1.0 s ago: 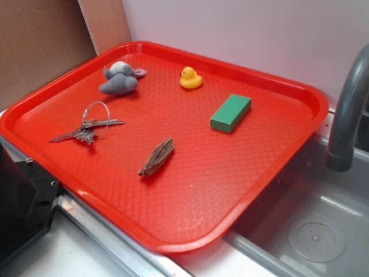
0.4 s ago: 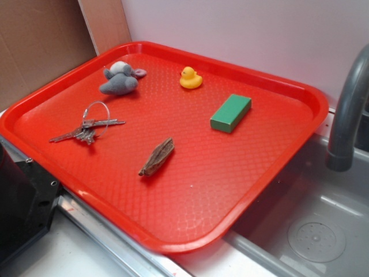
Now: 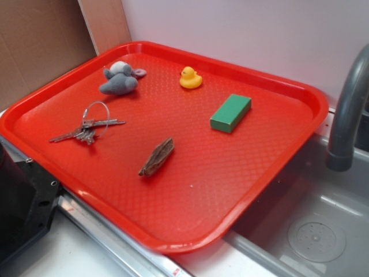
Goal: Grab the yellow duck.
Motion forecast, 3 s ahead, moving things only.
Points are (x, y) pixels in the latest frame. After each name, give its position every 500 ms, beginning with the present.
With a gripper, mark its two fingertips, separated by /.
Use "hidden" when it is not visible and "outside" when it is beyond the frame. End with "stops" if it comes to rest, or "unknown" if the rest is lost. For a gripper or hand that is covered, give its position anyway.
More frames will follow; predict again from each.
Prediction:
yellow rubber duck: (191, 78) (191, 78) (191, 78) (191, 78) (191, 78) (189, 78) (176, 73)
robot's right gripper: outside outside/(201, 1) (167, 37)/(199, 49) (163, 59)/(193, 72) (169, 72)/(199, 84) (182, 80)/(205, 90) (167, 68)/(189, 77)

